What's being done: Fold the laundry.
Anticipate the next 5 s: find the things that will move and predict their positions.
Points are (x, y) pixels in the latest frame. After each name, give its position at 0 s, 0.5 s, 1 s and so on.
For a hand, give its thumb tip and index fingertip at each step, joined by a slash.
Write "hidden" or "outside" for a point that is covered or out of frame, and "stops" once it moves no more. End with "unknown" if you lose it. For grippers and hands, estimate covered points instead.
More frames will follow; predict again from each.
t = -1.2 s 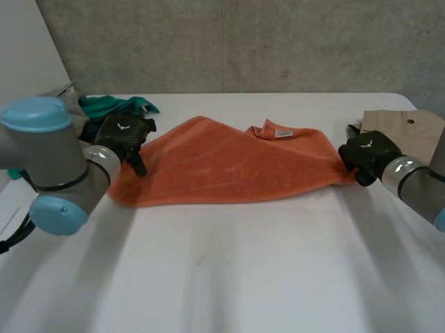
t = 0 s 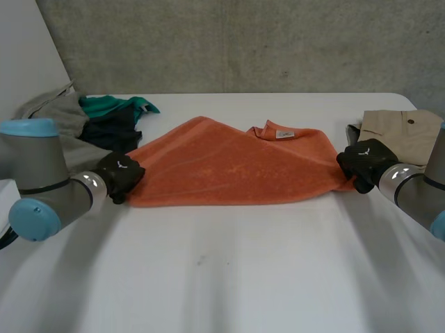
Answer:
orange towel: (231, 167) (256, 154) (247, 162) (233, 176) (235, 186) (235, 187) (233, 187) (235, 153) (256, 76) (259, 129) (263, 158)
left robot hand: (120, 200)/(139, 179) (116, 137)/(124, 125) (124, 133)/(130, 122) (134, 137)/(140, 127) (133, 140)/(142, 118) (118, 199)/(141, 147) (129, 220)/(140, 200) (117, 144)/(123, 122) outside (145, 137)/(159, 111) (134, 140)/(146, 115)
right robot hand: (359, 187)/(348, 176) (403, 111)/(391, 99) (377, 139)/(366, 109) (329, 188)/(322, 144) (283, 208)/(278, 182) (289, 213)/(278, 178) (280, 203)/(274, 189) (346, 136)/(340, 120) (398, 30)/(393, 22) (361, 119)/(349, 107) (355, 177)/(340, 138)

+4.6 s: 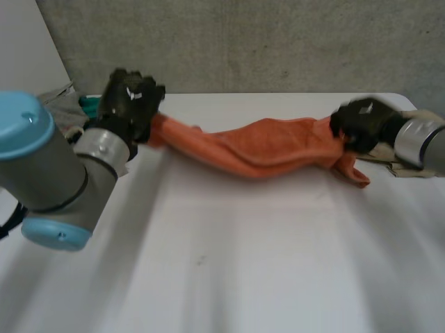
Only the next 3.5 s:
orange towel: (259, 147) (264, 161) (257, 160) (250, 154) (258, 207) (260, 222) (259, 212) (259, 205)
left robot hand: (145, 137)/(159, 111) (131, 141)/(143, 117) (122, 130)/(132, 110) (120, 132)/(130, 110) (101, 186)/(124, 164) (93, 214)/(120, 190) (92, 223)/(118, 197) (90, 231)/(117, 203)
right robot hand: (349, 147)/(335, 133) (356, 185)/(341, 139) (365, 196)/(348, 166) (359, 176)/(353, 165) (416, 222)/(395, 208) (439, 245)/(415, 231) (440, 252)/(419, 240) (441, 258)/(422, 248)

